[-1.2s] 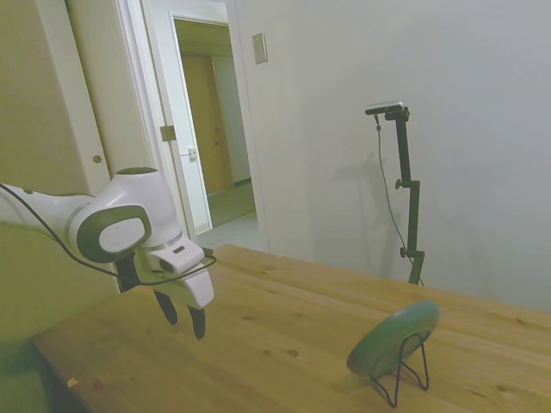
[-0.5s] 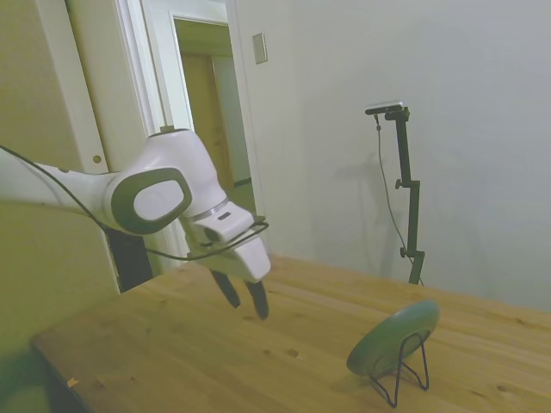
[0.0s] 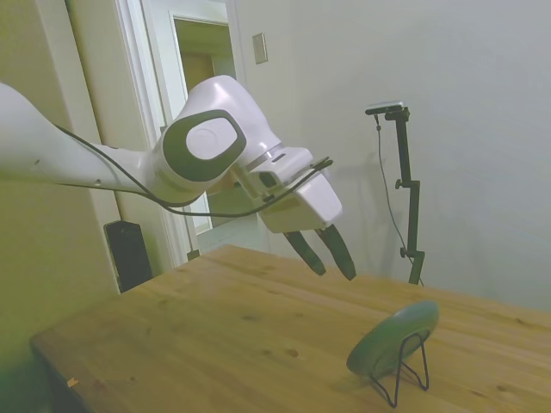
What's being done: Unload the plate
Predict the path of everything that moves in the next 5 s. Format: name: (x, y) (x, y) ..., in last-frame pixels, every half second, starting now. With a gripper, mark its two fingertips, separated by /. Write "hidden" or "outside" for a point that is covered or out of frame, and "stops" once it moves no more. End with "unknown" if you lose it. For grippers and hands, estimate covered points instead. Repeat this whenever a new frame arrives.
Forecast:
green plate: (393, 338) (393, 338) (393, 338) (393, 338) (393, 338) (392, 337) (385, 332) (369, 317) (344, 283) (307, 274) (298, 299)
black wire plate stand: (397, 370) (397, 370) (397, 370) (397, 370) (397, 370) (396, 369) (385, 362) (367, 351) stops
gripper: (352, 273)/(324, 270) (360, 271)/(334, 267) (411, 298)/(381, 289) (418, 323)/(388, 311) (414, 331)/(384, 317) (410, 332)/(387, 321) (403, 325)/(390, 319) (391, 312)/(389, 311) (366, 265)/(366, 265) (323, 265)/(323, 265) (329, 315)/(329, 315)

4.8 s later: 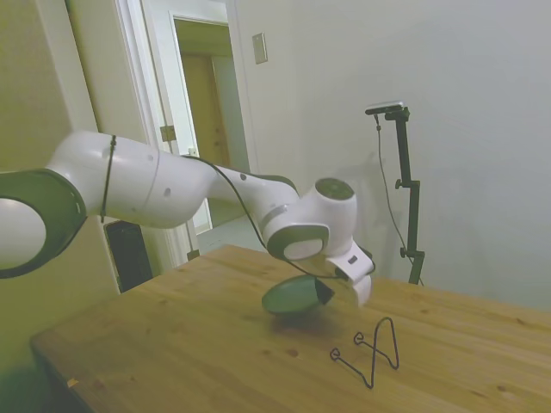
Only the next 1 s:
green plate: (297, 294) (299, 305) (300, 310)
gripper: (325, 301)/(325, 301) (328, 315)/(328, 315) (332, 308)/(327, 303)

